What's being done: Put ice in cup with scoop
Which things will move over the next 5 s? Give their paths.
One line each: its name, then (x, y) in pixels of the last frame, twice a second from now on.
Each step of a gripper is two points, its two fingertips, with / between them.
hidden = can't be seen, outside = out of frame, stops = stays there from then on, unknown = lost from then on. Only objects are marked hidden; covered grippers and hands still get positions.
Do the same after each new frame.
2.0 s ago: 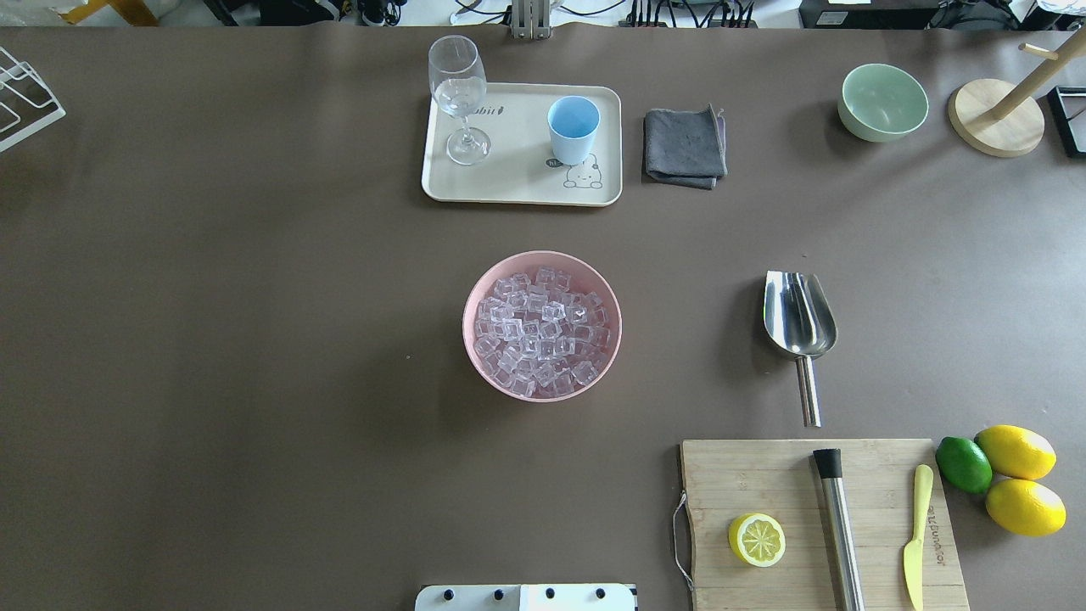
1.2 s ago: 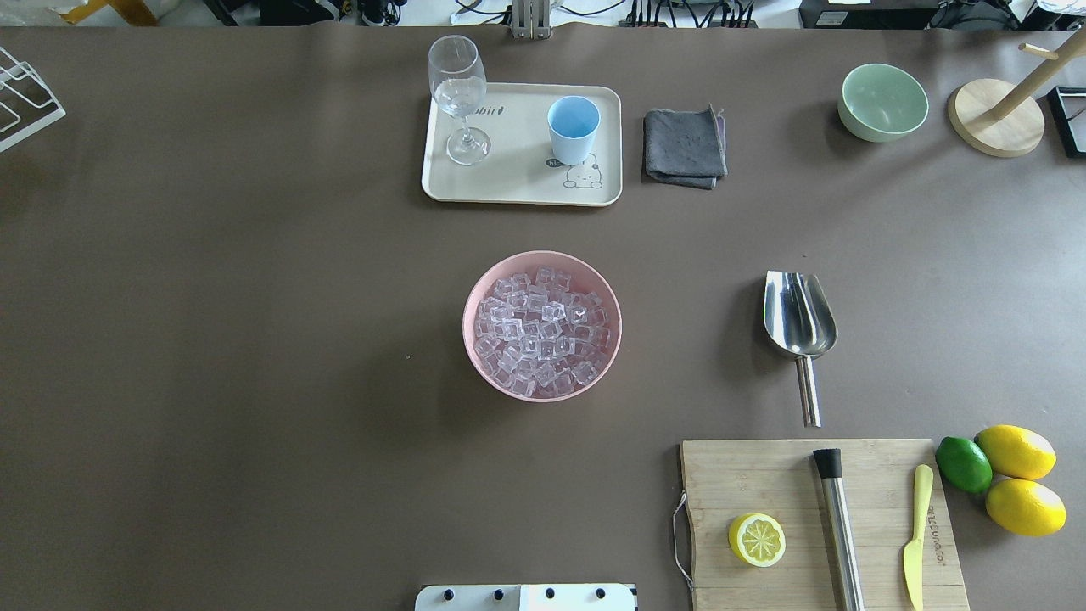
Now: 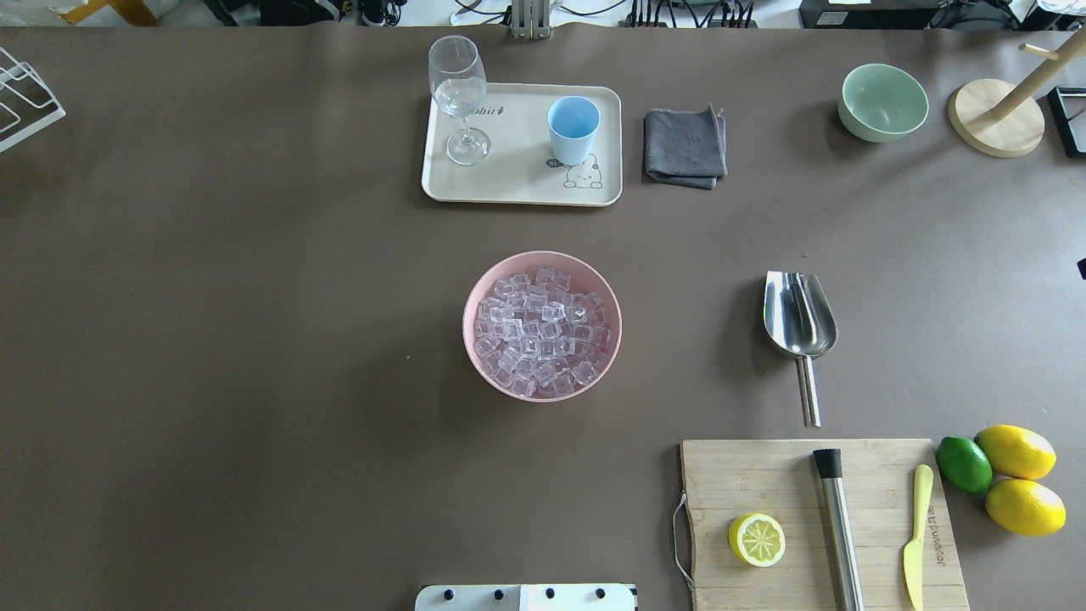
metal ice scoop: (801, 329) (801, 329) (801, 329) (801, 329) (801, 329) (801, 329) (801, 329) (803, 330) (806, 330) (815, 317) (847, 263)
robot's left gripper: outside outside (129, 323)/(131, 379) (313, 343)/(314, 404) (393, 362)/(388, 428) (427, 377)/(421, 445) (444, 361)/(441, 428) (448, 315)/(449, 380) (441, 297)/(442, 361) stops
robot's right gripper: outside (936, 310)/(1010, 312) (827, 349)/(897, 350) (775, 380)/(840, 382) (769, 397)/(831, 400) (775, 399)/(831, 404) (778, 399)/(829, 406) (789, 404)/(816, 408) (797, 407)/(813, 408) (817, 401)/(832, 400) (885, 330)/(900, 325)

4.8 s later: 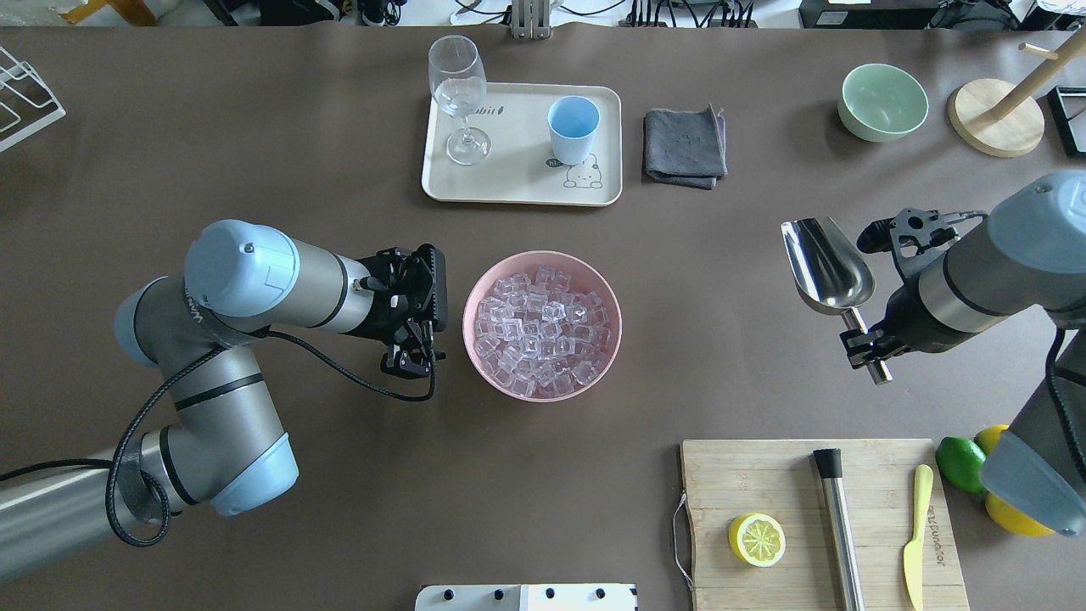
metal ice scoop: (833, 280) (865, 240) (846, 239) (792, 265) (734, 295) (687, 319) hidden hidden hidden (616, 342) (598, 346)
robot's left gripper: (437, 290)/(439, 354) (435, 289)/(437, 353) (435, 288)/(437, 352) (435, 292)/(437, 356) (438, 300)/(440, 363) (435, 306)/(437, 369) (438, 316)/(444, 378) (444, 327)/(448, 389) stops
robot's right gripper: (850, 364)/(866, 361) (904, 319)/(919, 312) (911, 309)/(923, 298) (925, 295)/(934, 279) (866, 318)/(874, 301) (774, 362)/(783, 345) (733, 373)/(743, 356) (721, 376)/(732, 360) (708, 389)/(719, 373) (696, 406)/(707, 390) (678, 404)/(689, 388)

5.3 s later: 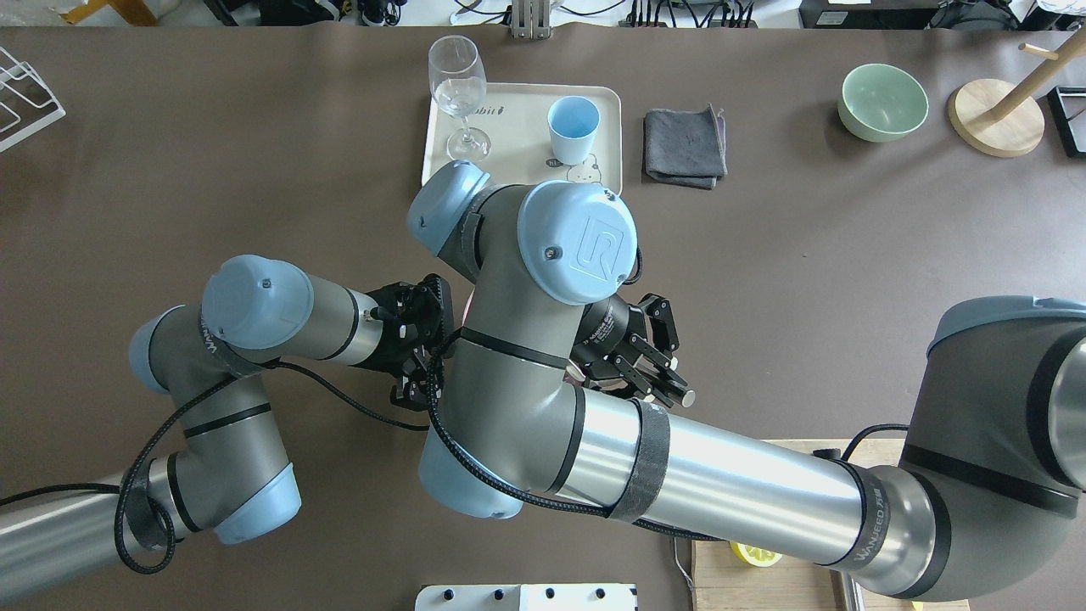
metal ice scoop: (589, 345) (593, 346) (597, 348) (600, 350) (595, 351) (589, 353) (587, 353) (583, 353) (580, 350) (579, 360) (577, 371)
robot's right gripper: (669, 403)/(679, 388) (658, 397)/(668, 382) (664, 393)/(673, 378) (676, 393)/(684, 379) (669, 391)/(677, 377) (666, 388)/(674, 373) (665, 388)/(672, 373) (661, 387)/(669, 373) (656, 396)/(664, 382) (653, 415)/(662, 401) (642, 433)/(651, 419)

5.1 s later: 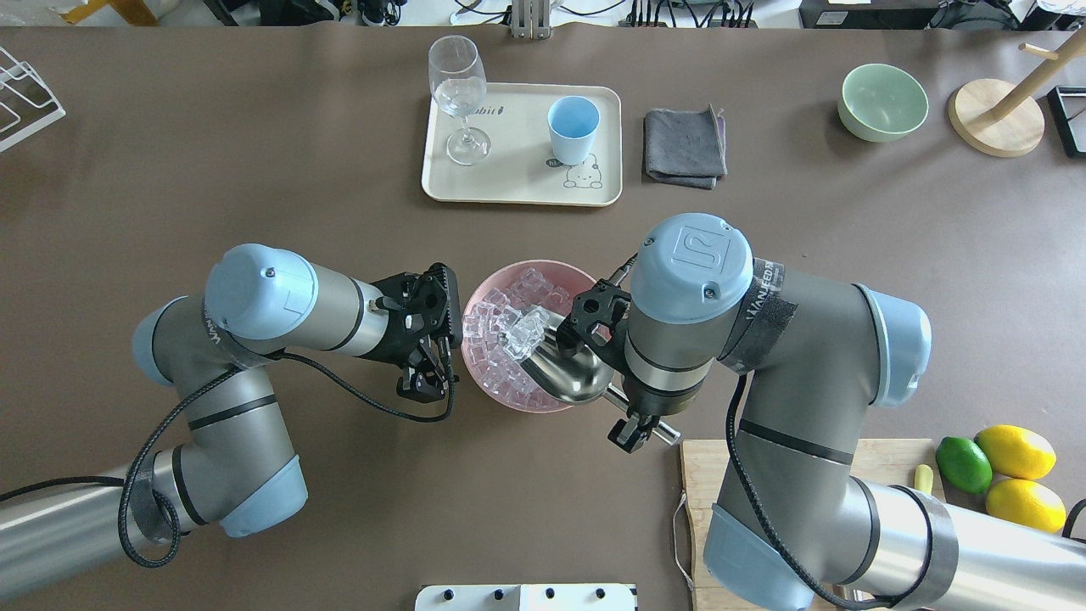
metal ice scoop: (577, 372) (559, 349) (549, 325) (550, 299) (564, 279) (593, 241) (613, 189) (618, 138) (623, 112) (620, 108) (620, 127)
robot's left gripper: (446, 315)/(452, 377) (445, 315)/(451, 378) (444, 314)/(450, 377) (436, 311)/(442, 376) (383, 306)/(387, 370) (298, 283)/(301, 345) (138, 231)/(137, 292) outside outside outside outside
robot's right gripper: (641, 433)/(650, 420) (621, 422)/(631, 409) (606, 398)/(618, 387) (602, 378)/(614, 367) (611, 366)/(623, 355) (638, 334)/(651, 325) (648, 271)/(663, 266) (645, 198)/(660, 193) (651, 155)/(667, 150) (650, 153)/(666, 148) (655, 182)/(672, 176)

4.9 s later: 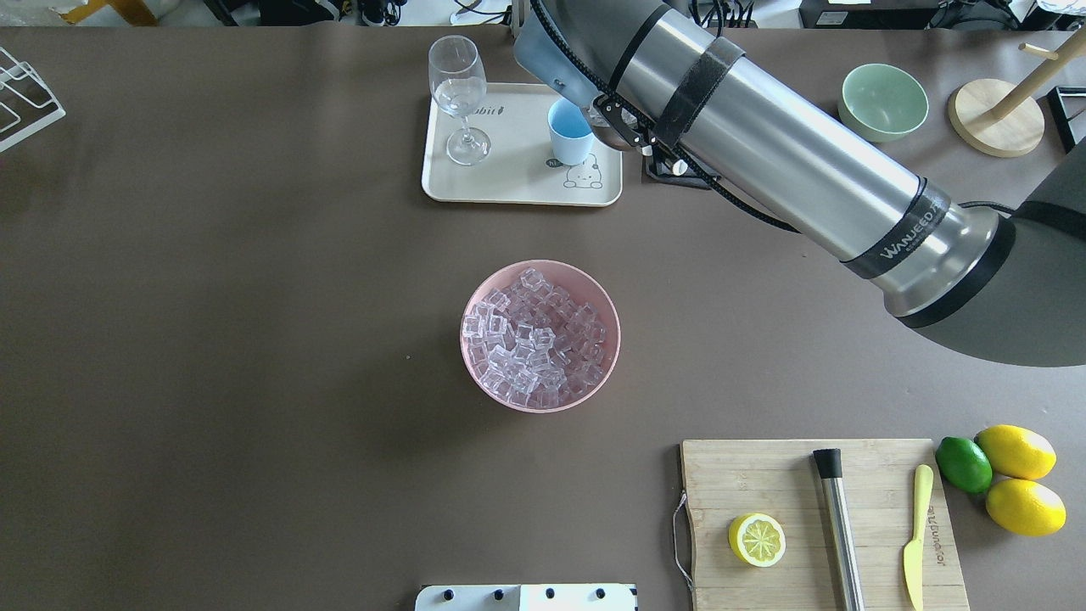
metal ice scoop: (621, 126) (615, 133) (610, 140) (608, 143) (629, 155) (687, 191) (745, 224) (777, 233) (802, 248) (794, 294) (792, 311)
robot's right gripper: (657, 176)/(673, 170) (653, 197)/(669, 191) (653, 198)/(669, 191) (653, 198)/(669, 191) (666, 207)/(682, 200) (735, 253)/(751, 246) (795, 312)/(811, 306) (804, 318)/(822, 316) (805, 333)/(823, 334) (791, 382)/(808, 382) (789, 407)/(804, 407)

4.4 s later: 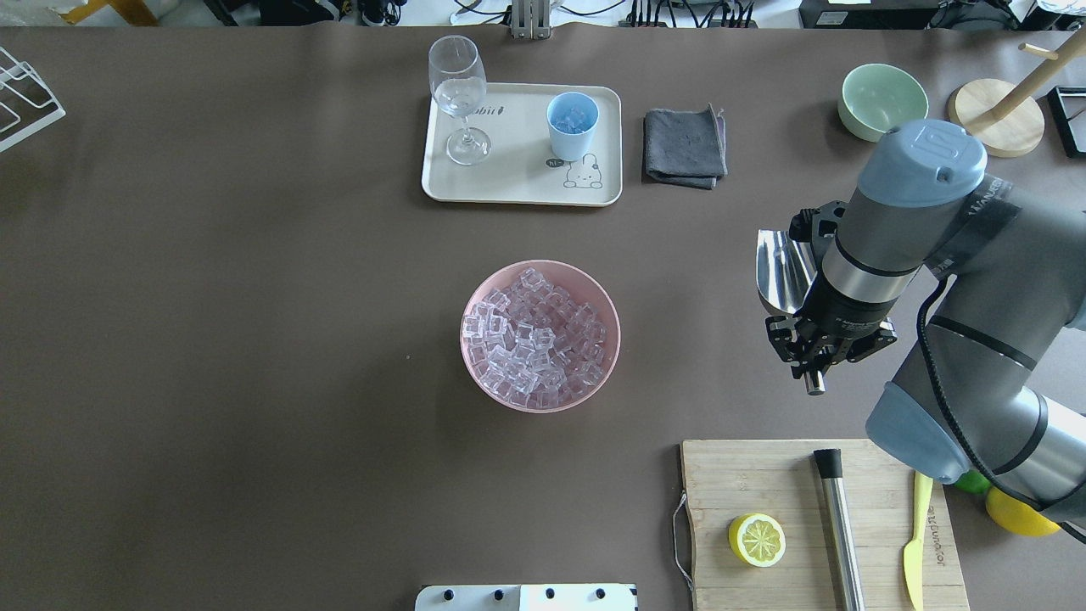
metal ice scoop: (794, 290) (792, 307) (790, 324) stops
robot's right gripper: (794, 375)/(811, 375) (789, 403)/(805, 403) (788, 411)/(803, 411) (788, 413)/(804, 413) (773, 409)/(824, 409) (765, 405)/(831, 405) (768, 374)/(836, 372) (801, 308)/(872, 308) (904, 271)/(980, 266) outside outside

